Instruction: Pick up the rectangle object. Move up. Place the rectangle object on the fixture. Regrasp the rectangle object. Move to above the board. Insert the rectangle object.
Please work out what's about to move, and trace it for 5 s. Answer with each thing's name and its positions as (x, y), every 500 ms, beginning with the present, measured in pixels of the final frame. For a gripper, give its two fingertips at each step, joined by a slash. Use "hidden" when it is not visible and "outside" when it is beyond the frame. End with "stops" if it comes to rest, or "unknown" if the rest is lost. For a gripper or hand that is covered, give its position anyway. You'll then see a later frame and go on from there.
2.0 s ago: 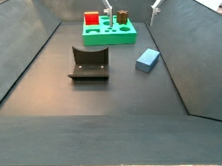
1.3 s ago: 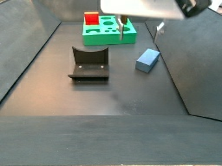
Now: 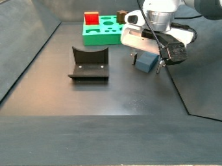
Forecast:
blue rectangular block: (148, 60) (148, 61) (148, 59) (148, 58) (150, 46) (152, 34) (155, 19) (154, 8) (143, 7) (131, 6) (120, 9)
gripper: (134, 63)/(156, 70) (140, 66)/(149, 69) (140, 64)/(149, 68) (140, 62)/(149, 65) (141, 51)/(152, 55) (142, 42)/(153, 45) (146, 25)/(158, 28) (145, 15)/(158, 18) (134, 15)/(147, 16) (122, 14)/(135, 15) (111, 17)/(125, 17)

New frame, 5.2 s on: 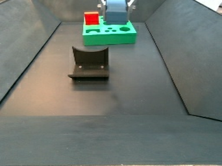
blue rectangular block: (116, 10) (107, 12) (98, 12) (90, 17) (90, 33) (89, 49) (89, 59) stops
gripper: (108, 19)/(122, 20) (100, 21)/(114, 21) (90, 21)/(104, 21) (82, 22)/(97, 22) (84, 42)/(97, 42) (85, 60)/(96, 60) (84, 68)/(95, 68) (75, 60)/(101, 60) (72, 43)/(100, 43) (71, 22)/(100, 20) (73, 6)/(101, 3)

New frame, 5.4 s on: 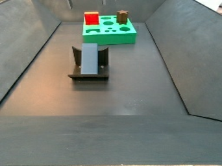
blue rectangular block: (89, 59) (89, 59) (89, 59) (89, 59) (89, 59) (89, 59) (89, 59) (89, 59) (89, 56) (87, 42) (84, 24)
gripper: (72, 7)/(101, 4) (72, 8)/(102, 5) (72, 6)/(103, 4) (72, 4)/(103, 3) (73, 9)/(104, 6) (77, 31)/(105, 28) (79, 48)/(105, 47) (79, 56)/(103, 54) (86, 55)/(97, 55) (82, 39)/(94, 38) (77, 17)/(91, 17)

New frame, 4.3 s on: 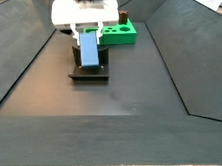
blue rectangular block: (89, 50) (85, 30) (82, 14) (79, 4) hidden hidden hidden hidden hidden hidden (107, 0)
gripper: (84, 47)/(96, 46) (79, 26)/(92, 25) (73, 1)/(88, 1) outside outside outside outside outside outside outside outside

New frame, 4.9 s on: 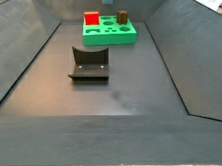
blue rectangular block: (108, 0) (102, 0) (97, 2) (94, 4) (91, 6) (91, 8) (93, 10) (94, 11) stops
gripper: outside outside outside (87, 1)/(94, 1) (85, 4)/(93, 4) (87, 4)/(95, 4) (88, 4)/(95, 5) (90, 9)/(97, 9) (91, 10)/(98, 11) (91, 10)/(98, 11) (91, 8)/(98, 9)

